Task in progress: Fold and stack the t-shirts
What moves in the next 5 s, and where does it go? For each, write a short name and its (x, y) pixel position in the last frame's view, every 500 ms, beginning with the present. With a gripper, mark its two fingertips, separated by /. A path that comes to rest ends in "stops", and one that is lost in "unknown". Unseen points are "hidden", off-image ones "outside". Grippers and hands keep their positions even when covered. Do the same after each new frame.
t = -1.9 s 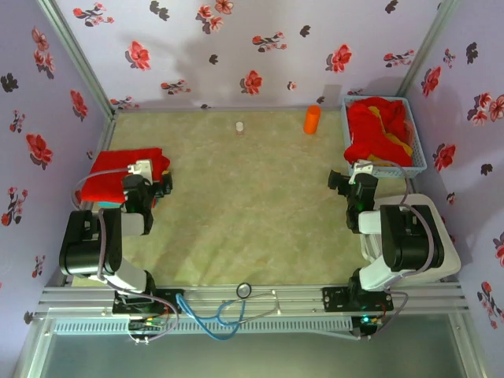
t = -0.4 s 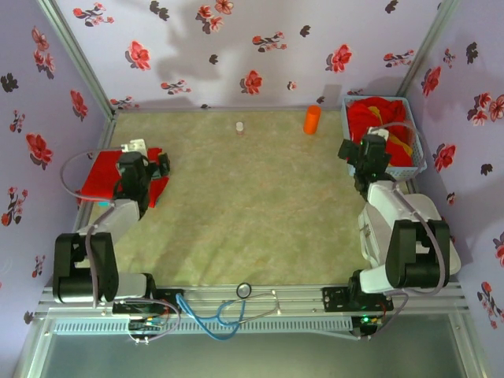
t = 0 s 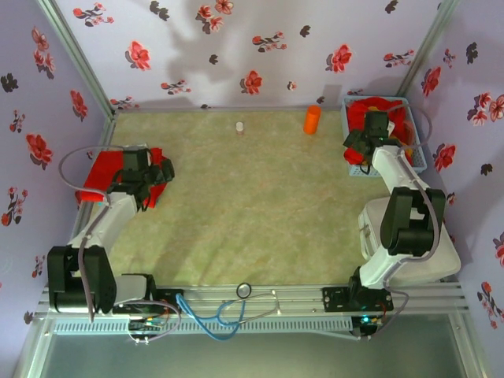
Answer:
red printed t-shirt: (378, 131) (378, 131) (378, 128) (380, 128) (382, 128) (384, 127) (386, 128) (367, 137) (342, 147) (311, 162) (270, 182)
mustard yellow t-shirt: (388, 142) (388, 142) (385, 141) (384, 142) (384, 142) (385, 143) (385, 144) (377, 152) (367, 161) (353, 174) (333, 193)
robot's left gripper: (138, 173)/(164, 166) (149, 190)/(174, 183) (154, 191)/(178, 184) (161, 194)/(185, 187) (168, 195)/(192, 188) (188, 189)/(211, 185) (225, 173)/(247, 172) (249, 172)/(271, 173) (247, 170)/(269, 172) (207, 150)/(231, 149) (188, 175)/(214, 179)
robot's right gripper: (355, 141)/(379, 153) (363, 146)/(374, 152) (379, 137)/(379, 137) (404, 103)/(405, 104) (397, 112)/(397, 113) (388, 104)/(388, 104) (394, 94)/(394, 95) (408, 80)/(409, 81) (397, 59)/(398, 59) (292, 104)/(292, 104) (232, 139)/(238, 137)

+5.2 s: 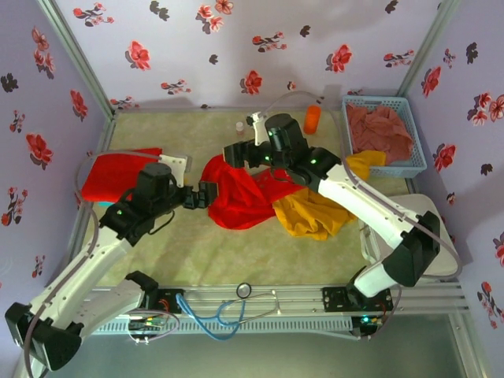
red printed t-shirt: (254, 191) (258, 194) (261, 193) (267, 191) (271, 190) (269, 191) (269, 191) (269, 191) (269, 191) (266, 191) (261, 195)
mustard yellow t-shirt: (325, 201) (325, 201) (331, 197) (351, 174) (372, 146) (385, 140) (374, 159) stops
robot's left gripper: (184, 180)/(212, 183) (192, 191)/(219, 191) (195, 186)/(222, 186) (195, 186)/(222, 186) (193, 187)/(220, 187) (192, 190)/(219, 189) (192, 191)/(219, 190) (191, 196)/(213, 193) (209, 179)/(227, 179) (244, 172)/(261, 177) (252, 180)/(253, 180)
robot's right gripper: (227, 149)/(248, 142) (289, 192)/(318, 191) (315, 213)/(316, 213) (374, 150)/(375, 150) (408, 96)/(409, 97) (424, 70)/(433, 78) (395, 73)/(420, 89) (331, 141)/(354, 147) (307, 172)/(331, 177) (307, 178)/(322, 184) (312, 193)/(314, 193)

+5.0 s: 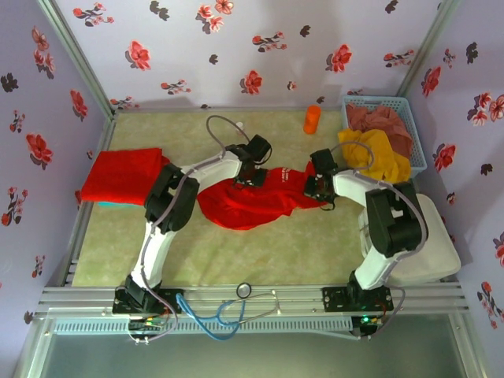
red printed t-shirt: (261, 195) (259, 201) (261, 205) (252, 195) (248, 190) (249, 193) (249, 192) (258, 184) (267, 178) stops
robot's left gripper: (252, 180)/(252, 180) (232, 176)/(233, 176) (211, 175)/(211, 175) (193, 110)/(193, 110) (168, 122)/(174, 121) (167, 158)/(181, 154) (174, 205)/(190, 202) (183, 220)/(199, 217) (187, 233)/(203, 230) (204, 226)/(221, 222) (219, 218)/(220, 218)
robot's right gripper: (313, 193)/(314, 193) (320, 202)/(320, 202) (324, 211)/(325, 211) (307, 181)/(332, 189) (308, 182)/(333, 189) (313, 185)/(324, 188) (311, 181)/(311, 181) (315, 138)/(315, 138) (320, 114)/(332, 123) (305, 135)/(328, 147) (297, 177)/(321, 186)

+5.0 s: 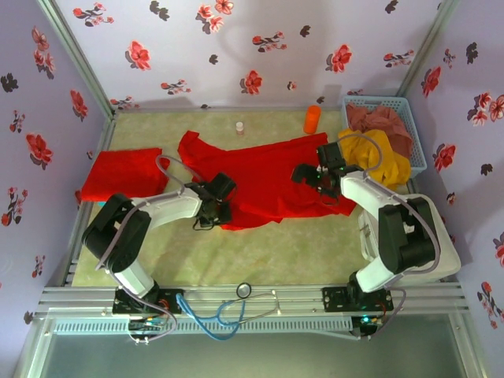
red printed t-shirt: (266, 180) (256, 183) (247, 188) (247, 188) (247, 188) (247, 188) (245, 191) (242, 196) stops
robot's left gripper: (219, 218)/(220, 218) (186, 208)/(186, 208) (151, 215)/(167, 211) (194, 240)/(211, 238) (221, 251)/(236, 252) (221, 253)/(221, 253) (204, 268)/(204, 268) (173, 271)/(189, 275) (168, 216)/(187, 210) (175, 188)/(185, 186) (182, 187)/(187, 186)
robot's right gripper: (297, 176)/(321, 186) (293, 180)/(316, 189) (299, 180)/(322, 189) (304, 177)/(328, 187) (313, 189)/(336, 199) (316, 202)/(340, 212) (308, 185)/(330, 194) (283, 180)/(304, 186) (285, 176)/(307, 181) (290, 174)/(311, 180) (291, 173)/(310, 179)

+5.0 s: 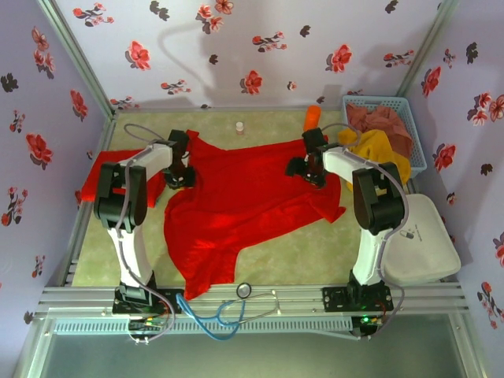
red printed t-shirt: (242, 198) (243, 194) (243, 188) (242, 183) stops
robot's left gripper: (182, 187)/(188, 186) (169, 172)/(169, 172) (162, 157)/(171, 155) (160, 179)/(176, 176) (175, 229)/(191, 227) (181, 260)/(198, 259) (177, 256)/(188, 256) (173, 259)/(181, 258) (168, 259)/(186, 255) (159, 269)/(178, 263) (159, 272)/(178, 265)
robot's right gripper: (291, 173)/(310, 179) (298, 165)/(314, 172) (294, 160)/(312, 168) (309, 172)/(330, 181) (325, 212)/(343, 219) (325, 217)/(330, 219) (322, 207)/(322, 207) (335, 192)/(336, 193) (331, 189)/(353, 201) (336, 206)/(349, 214) (343, 210)/(343, 210)

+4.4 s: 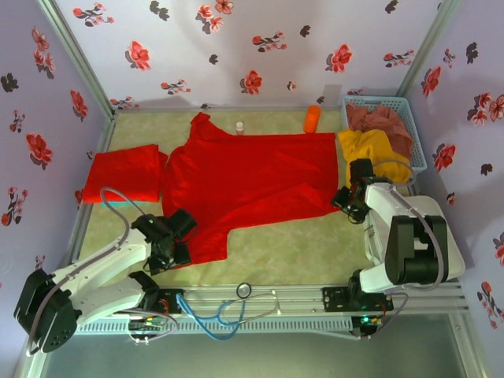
red printed t-shirt: (242, 183) (242, 184) (242, 184) (242, 184) (242, 184) (243, 186) (244, 188) (244, 191) (245, 193) (246, 191) (249, 171)
robot's left gripper: (161, 266)/(180, 260) (159, 272)/(178, 265) (161, 270)/(179, 263) (163, 267)/(182, 260) (163, 268)/(181, 260) (166, 266)/(183, 260) (180, 259)/(180, 259) (174, 268)/(174, 268) (175, 273)/(175, 273) (171, 264)/(171, 264) (179, 180)/(179, 180)
robot's right gripper: (337, 205)/(350, 213) (343, 211)/(345, 212) (343, 207)/(345, 209) (338, 210)/(349, 216) (342, 210)/(342, 210) (345, 216)/(345, 216) (348, 215)/(348, 215) (350, 214)/(350, 214) (352, 215)/(352, 215) (353, 217)/(353, 217) (357, 158)/(357, 158)

